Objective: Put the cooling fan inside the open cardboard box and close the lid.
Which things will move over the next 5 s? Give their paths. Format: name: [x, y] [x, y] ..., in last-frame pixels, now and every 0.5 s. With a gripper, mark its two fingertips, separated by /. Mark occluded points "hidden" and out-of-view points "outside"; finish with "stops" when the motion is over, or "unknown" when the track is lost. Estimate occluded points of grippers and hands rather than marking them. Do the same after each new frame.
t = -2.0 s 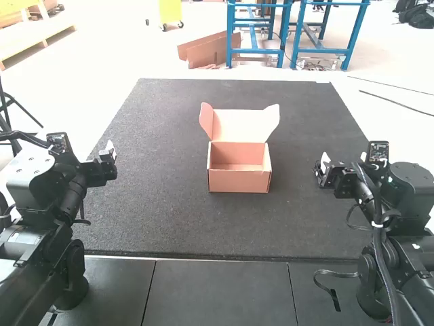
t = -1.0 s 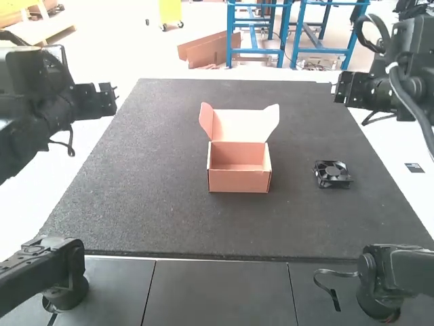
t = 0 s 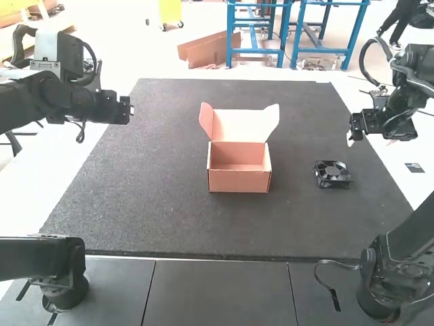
black cooling fan: [332, 175] [332, 175] [332, 175] [334, 174] [336, 167] [321, 135] [281, 117] [250, 128] [241, 143] [239, 160] [236, 168]
robot's left gripper: [96, 112]/[132, 112] [97, 112]/[132, 112] [97, 112]/[132, 112] [97, 112]/[132, 112] [97, 114]/[132, 114] [99, 129]/[134, 129] [98, 129]/[133, 130] [98, 125]/[133, 126] [98, 124]/[133, 125] [98, 123]/[133, 124] [115, 129]/[147, 131]
robot's right gripper: [351, 143]/[383, 142] [349, 160]/[379, 161] [346, 170]/[375, 171] [347, 175]/[368, 176] [351, 173]/[351, 173] [354, 125]/[354, 125] [298, 117]/[298, 117] [261, 132]/[261, 132] [255, 139]/[255, 139] [257, 159]/[257, 159] [237, 125]/[261, 134]

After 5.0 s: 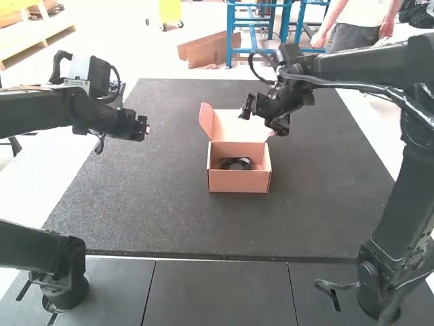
robot's left gripper: [115, 129]/[147, 131] [148, 117]/[178, 120] [159, 110]/[187, 112] [171, 110]/[198, 109] [189, 111]/[214, 108] [189, 113]/[215, 109] [189, 115]/[214, 111] [190, 115]/[216, 112] [192, 121]/[218, 118] [189, 131]/[214, 128] [188, 137]/[213, 134]
robot's right gripper: [237, 125]/[261, 134] [270, 88]/[295, 95] [268, 100]/[293, 104] [268, 100]/[291, 105] [268, 102]/[283, 106] [274, 107]/[278, 108] [276, 108]/[276, 108] [271, 111]/[271, 111] [269, 117]/[269, 117] [266, 130]/[266, 130] [269, 145]/[269, 145]

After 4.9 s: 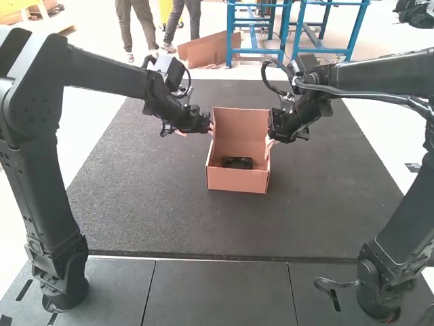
cardboard box with hinged lid: [239, 151] [242, 156] [244, 161] [245, 163] [245, 164] [245, 170] stops
robot's left gripper: [188, 134]/[214, 131] [186, 140]/[212, 137] [179, 127]/[206, 126] [204, 114]/[232, 116] [204, 128]/[231, 131] [212, 146]/[239, 151] [211, 149]/[238, 155] [193, 54]/[223, 58] [144, 44]/[181, 47] [112, 103]/[149, 105] [104, 130]/[140, 131]
robot's right gripper: [268, 142]/[268, 142] [272, 158]/[272, 158] [260, 154]/[287, 157] [293, 121]/[323, 126] [322, 116]/[354, 121] [316, 123]/[346, 127] [314, 124]/[344, 129] [316, 96]/[347, 100] [329, 90]/[364, 91] [338, 104]/[375, 106] [334, 136]/[370, 137]

